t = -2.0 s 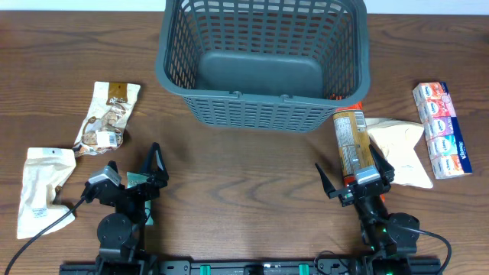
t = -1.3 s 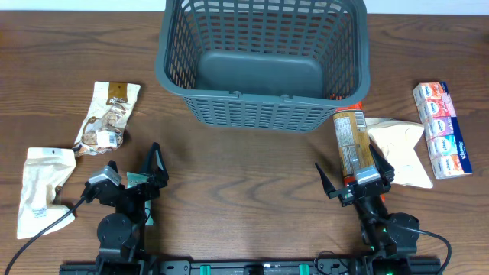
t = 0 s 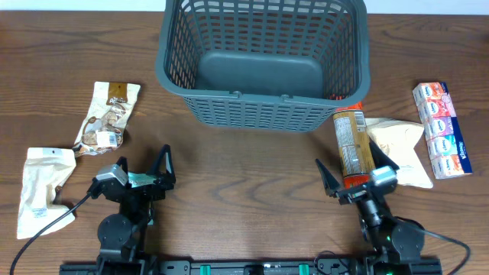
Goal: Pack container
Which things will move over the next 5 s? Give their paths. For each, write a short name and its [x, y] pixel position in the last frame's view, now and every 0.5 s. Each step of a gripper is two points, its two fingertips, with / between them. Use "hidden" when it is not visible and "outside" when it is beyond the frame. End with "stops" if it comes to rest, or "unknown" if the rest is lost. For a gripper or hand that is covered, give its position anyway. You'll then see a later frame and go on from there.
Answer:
robot's left gripper: [126, 157]/[159, 150] [118, 141]/[156, 140] [125, 86]/[166, 85] [137, 104]/[178, 104] [118, 109]/[164, 105] [120, 108]/[165, 104] [121, 114]/[166, 110] [123, 126]/[167, 122] [124, 132]/[167, 127] [124, 137]/[168, 132] [125, 142]/[168, 136]
robot's right gripper: [328, 156]/[369, 143] [333, 163]/[376, 137] [345, 132]/[388, 112] [378, 129]/[433, 125] [447, 157]/outside [487, 154]/outside [469, 130]/outside [453, 122]/outside [436, 129]/[475, 136] [439, 137]/[477, 143] [432, 145]/[462, 150]

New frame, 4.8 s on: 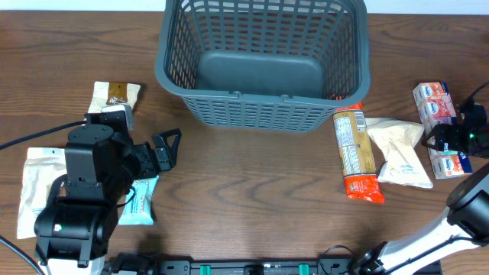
multicolour tissue multipack: [442, 130] [456, 112] [469, 93] [483, 75] [391, 32] [290, 31] [258, 59] [248, 93] stops
robot's right gripper: [434, 143]/[467, 148] [434, 147]/[455, 151] [445, 146]/[448, 147] outside [378, 12]/[381, 10] [289, 42]/[291, 39] [273, 69]/[298, 36] [287, 30]/outside [464, 50]/outside [443, 122]/outside [389, 138]/[426, 143]

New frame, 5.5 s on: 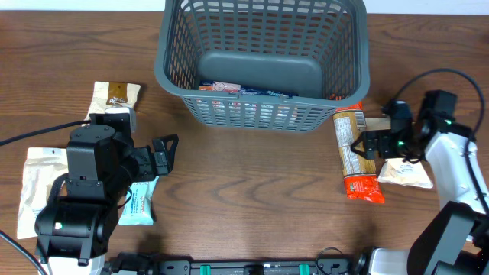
spaghetti pack with orange ends: [357, 150] [357, 150] [357, 150] [357, 150] [359, 148] [359, 146] [356, 146] [371, 141] [389, 132] [399, 123] [440, 67]
robot's right gripper: [360, 146]/[394, 144] [344, 152]/[376, 149] [345, 146]/[378, 147] [346, 145]/[378, 146] [347, 143]/[379, 143] [357, 140]/[360, 140] [352, 141]/[355, 141] [378, 134]/[381, 134] [391, 128]/[392, 129] [400, 118]/[402, 118] [452, 60]/[454, 61]

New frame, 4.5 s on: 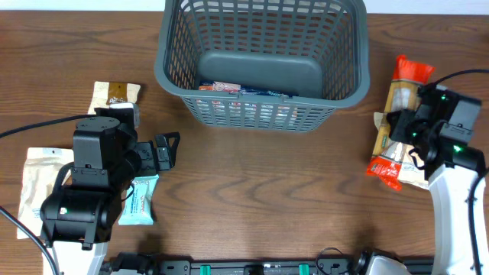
spaghetti pack with orange ends: [400, 122] [443, 63] [454, 41] [419, 8] [325, 6] [281, 22] [266, 44] [258, 63] stops
robot's right gripper: [402, 116]/[404, 116] [455, 57]/[457, 57] outside outside outside [284, 6]/[285, 6] [262, 0]/outside [261, 45]/[296, 36] [337, 37]/[395, 29] [445, 127]/outside [454, 123]/outside

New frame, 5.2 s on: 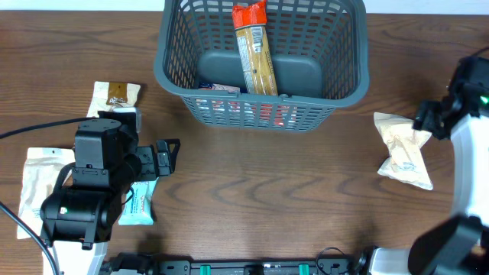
plain cream pouch: [403, 150] [403, 150] [403, 150] [402, 149] [406, 134] [417, 69] [367, 7] [305, 41] [293, 78] stops
robot's left gripper: [123, 146]/[167, 145] [123, 151]/[167, 150] [123, 151]/[167, 150] [123, 151]/[167, 150] [123, 151]/[167, 150] [123, 151]/[167, 150] [123, 151]/[167, 149] [123, 151]/[167, 149] [121, 151]/[165, 149] [114, 151]/[159, 148] [113, 151]/[159, 148]
robot's right gripper: [426, 123]/[471, 134] [396, 138]/[435, 137] [390, 146]/[426, 146] [399, 143]/[402, 144] [401, 141]/[401, 141] [440, 46]/[440, 46] outside [297, 48]/[303, 45] [282, 54]/[315, 33] [258, 35]/[295, 5] [236, 33]/[274, 22]

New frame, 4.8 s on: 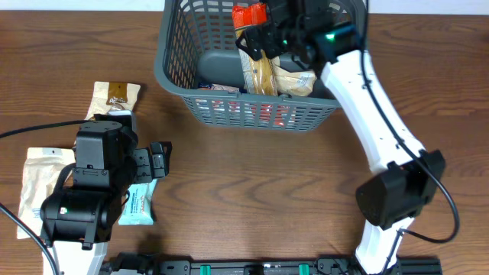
multicolour tissue multipack: [246, 96] [246, 96] [246, 96] [246, 96] [246, 96] [247, 98] [254, 108] stops
spaghetti pack with orange ends: [258, 63] [258, 63] [258, 63] [258, 63] [258, 63] [257, 66] [252, 79] [250, 81] [250, 89] [252, 93] [253, 93]
grey plastic basket: [262, 61] [262, 61] [262, 61] [262, 61] [262, 61] [264, 62] [271, 67] stops
robot's right gripper: [246, 37]/[282, 22] [230, 42]/[268, 36] [237, 49]/[272, 44] [245, 52]/[280, 47] [253, 60]/[271, 57] [260, 59]/[261, 59] [252, 77]/[253, 77] [251, 79]/[251, 78] [245, 90]/[245, 90] [243, 108]/[251, 74] [233, 58]/[258, 25]

